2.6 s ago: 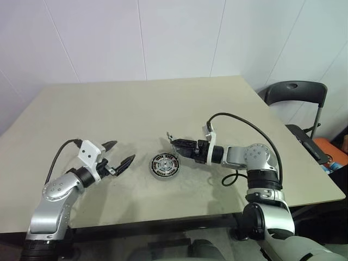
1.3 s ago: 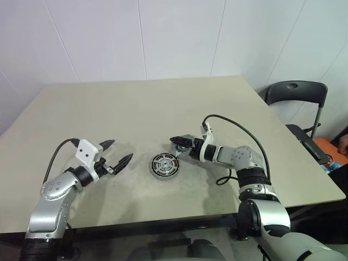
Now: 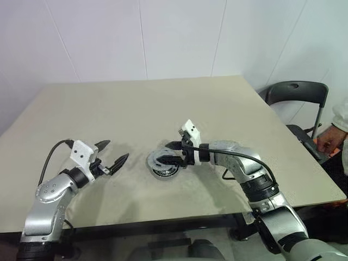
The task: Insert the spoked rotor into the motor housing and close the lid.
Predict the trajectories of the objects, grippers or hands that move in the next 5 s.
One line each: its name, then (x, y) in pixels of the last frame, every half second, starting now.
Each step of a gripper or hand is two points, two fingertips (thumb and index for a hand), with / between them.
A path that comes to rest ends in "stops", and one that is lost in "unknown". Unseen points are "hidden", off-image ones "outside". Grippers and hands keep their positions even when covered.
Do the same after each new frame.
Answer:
round gray lid: (162, 159) (162, 159) (161, 160) (163, 162) (164, 164) stops
right gripper: (157, 159)/(165, 145) (157, 162)/(165, 147) (158, 166)/(165, 149) (160, 168)/(165, 151) (161, 170)/(165, 153) stops
human hand: (326, 152)/(319, 151) (326, 153)/(318, 152) (327, 156)/(319, 153) (335, 153)/(328, 150) (339, 149)/(332, 146) (343, 146)/(337, 143) (328, 146)/(321, 142) (314, 146)/(306, 142) (303, 145)/(295, 139) (297, 140)/(289, 135) (297, 140)/(289, 135)

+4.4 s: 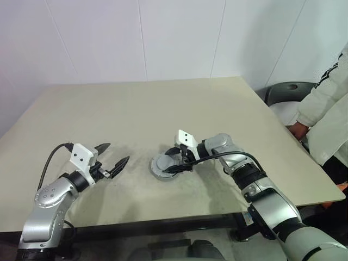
human hand: (297, 141)/(290, 135) (294, 138)/(287, 133) (307, 150)/(298, 144) outside outside outside outside outside outside outside outside

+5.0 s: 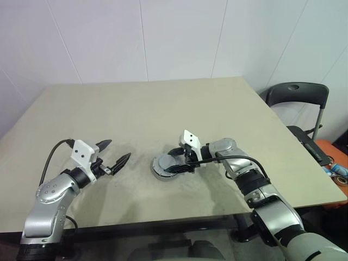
left gripper: (112, 140)/(131, 153) (112, 140)/(131, 153) (113, 140)/(132, 153) (130, 144)/(143, 154) (155, 154)/(159, 159) (156, 161)/(158, 162) (157, 162)/(159, 163) (158, 162)/(160, 163) stops
right gripper: (164, 170)/(167, 153) (164, 171)/(167, 154) (164, 172)/(166, 154) (164, 172)/(166, 154) (164, 172)/(166, 154) (164, 172)/(167, 154) (164, 172)/(168, 153) (171, 168)/(175, 154) (183, 161)/(186, 157) (186, 158)/(192, 162) (181, 160)/(191, 167)

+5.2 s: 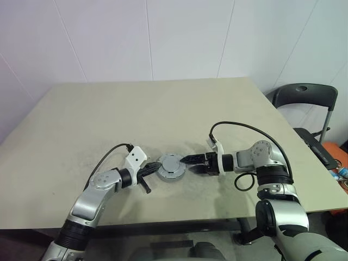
round gray lid: (172, 165) (171, 166) (168, 165) (167, 166) (164, 163) (165, 154) (162, 149) (157, 149) (156, 149) (156, 151) (153, 158)
round motor housing with spoked rotor: (171, 168) (170, 168) (168, 168) (167, 168) (164, 166) (165, 157) (162, 151) (157, 152) (156, 151) (156, 153) (153, 161)
left gripper: (160, 162)/(162, 164) (160, 162)/(161, 164) (157, 162)/(159, 163) (154, 159)/(155, 161) (142, 154)/(142, 156) (142, 163)/(141, 166) (149, 156)/(147, 162) (153, 151)/(150, 158) (151, 149)/(149, 155) (151, 152)/(148, 157) (146, 157)/(144, 163)
right gripper: (179, 161)/(189, 169) (177, 159)/(184, 168) (179, 162)/(182, 167) (178, 162)/(181, 167) (175, 160)/(179, 165) (177, 151)/(181, 156) (175, 146)/(178, 151) (171, 147)/(174, 152) (170, 146)/(173, 151) (169, 146)/(173, 151) (171, 150)/(177, 153)

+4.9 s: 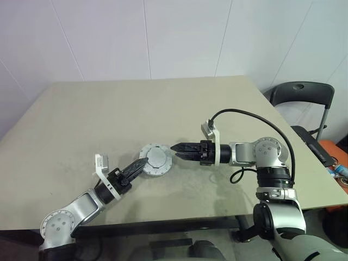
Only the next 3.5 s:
round gray lid: (156, 159) (138, 155) (115, 147) (102, 147) (103, 150) (104, 150) (103, 150) (101, 150)
round motor housing with spoked rotor: (156, 161) (139, 158) (115, 150) (103, 150) (104, 153) (105, 153) (103, 152) (102, 152)
left gripper: (148, 158)/(146, 163) (132, 154)/(131, 160) (109, 145)/(110, 151) (97, 144)/(98, 149) (100, 145)/(108, 148) (110, 144)/(138, 150) (120, 140)/(144, 149) (125, 137)/(144, 148)
right gripper: (170, 148)/(175, 154) (173, 159)/(181, 149) (170, 163)/(176, 144) (171, 165)/(176, 146) (172, 165)/(177, 146) (175, 164)/(181, 145) (183, 161)/(190, 144) (187, 158)/(195, 142)

